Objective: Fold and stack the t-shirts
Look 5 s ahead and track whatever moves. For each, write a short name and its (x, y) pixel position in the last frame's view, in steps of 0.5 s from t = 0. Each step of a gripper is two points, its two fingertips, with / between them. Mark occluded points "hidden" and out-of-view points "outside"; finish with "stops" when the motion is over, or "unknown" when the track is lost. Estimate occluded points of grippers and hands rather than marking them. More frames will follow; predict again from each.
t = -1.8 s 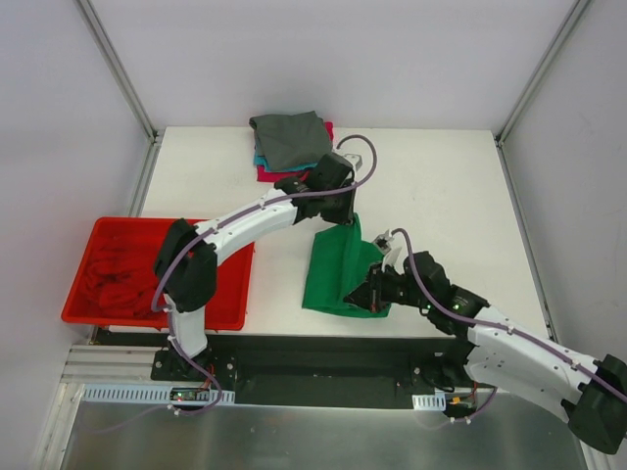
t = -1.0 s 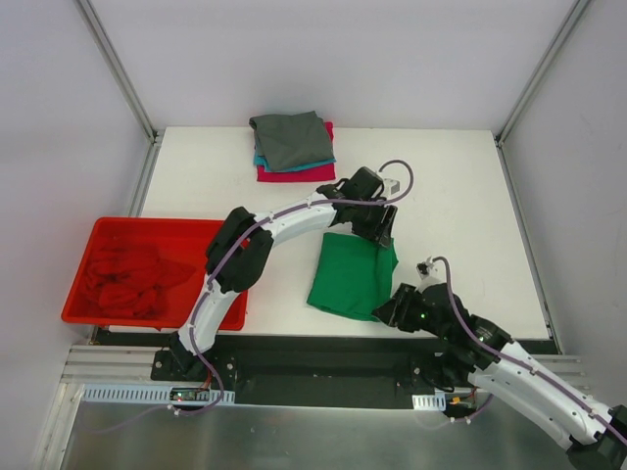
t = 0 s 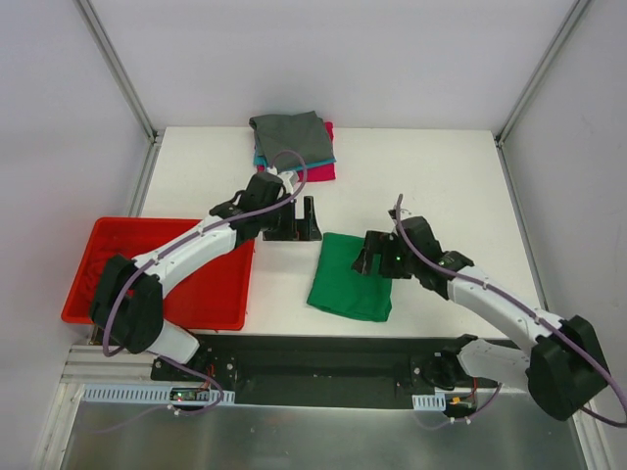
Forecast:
green t-shirt: (352, 276) (352, 276) (352, 276) (353, 276) (356, 281) (360, 281) (364, 282) stops
robot's left gripper: (291, 235)/(320, 235) (312, 249)/(338, 250) (327, 276)/(350, 278) (324, 285)/(348, 285) (322, 292)/(348, 294) (311, 263)/(338, 262) (310, 271)/(335, 266) (321, 285)/(346, 291) (316, 249)/(344, 251) (328, 258)/(348, 259) (334, 263)/(350, 264)
robot's right gripper: (353, 266)/(381, 269) (368, 268)/(393, 272) (356, 298)/(373, 301) (362, 289)/(386, 297) (368, 261)/(393, 265) (335, 231)/(353, 239) (329, 224)/(344, 236) (354, 212)/(373, 218) (400, 263)/(428, 271) (391, 289)/(409, 299) (395, 287)/(402, 291)

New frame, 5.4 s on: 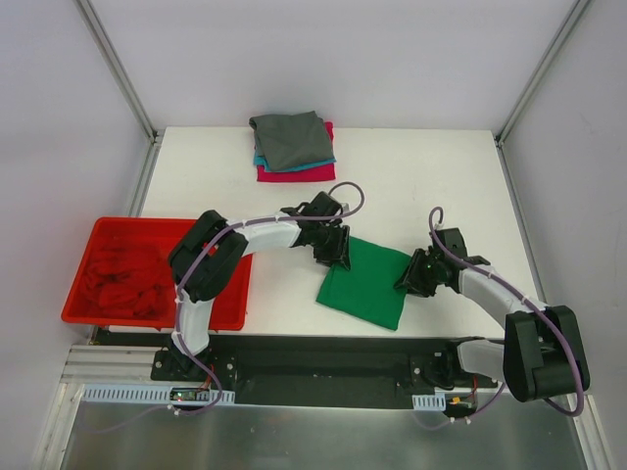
green t-shirt: (365, 282) (358, 270) (344, 236) (336, 226) (330, 224) (321, 194) (310, 157) (299, 122) (296, 128) (294, 135) (293, 140)
robot's left gripper: (340, 268)/(349, 269) (338, 258)/(339, 258) (327, 211)/(328, 212) (315, 207)/(316, 207) (310, 209)/(312, 209) (310, 205)/(311, 205) (306, 165)/(307, 165) (271, 115)/(272, 115) (265, 129)/(267, 129) (252, 126)/(268, 127) (240, 126)/(270, 126)
robot's right gripper: (396, 286)/(402, 289) (393, 274)/(419, 288) (401, 264)/(427, 278) (361, 219)/(387, 231) (353, 230)/(368, 234) (360, 226)/(360, 226) (363, 175)/(363, 175) (333, 121)/(333, 121) (322, 125)/(322, 125) (319, 123)/(337, 121) (322, 130)/(349, 128)

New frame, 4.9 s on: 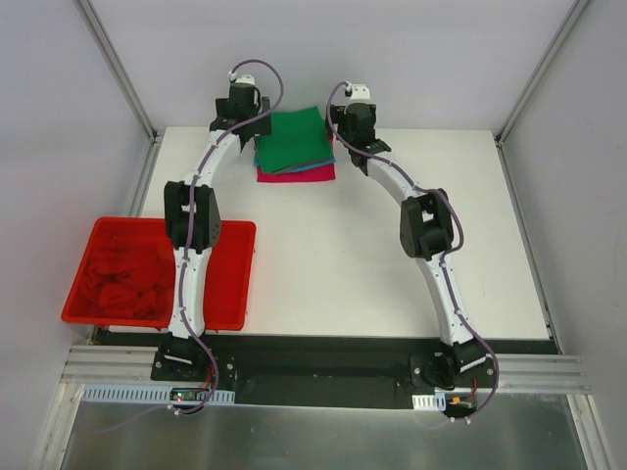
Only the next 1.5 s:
robot's left gripper: (232, 127)/(263, 126) (258, 121)/(286, 118) (268, 139)/(292, 131) (268, 134)/(291, 125)
robot's right gripper: (329, 125)/(356, 124) (300, 131)/(324, 129) (306, 141)/(327, 149) (316, 149)/(338, 156)

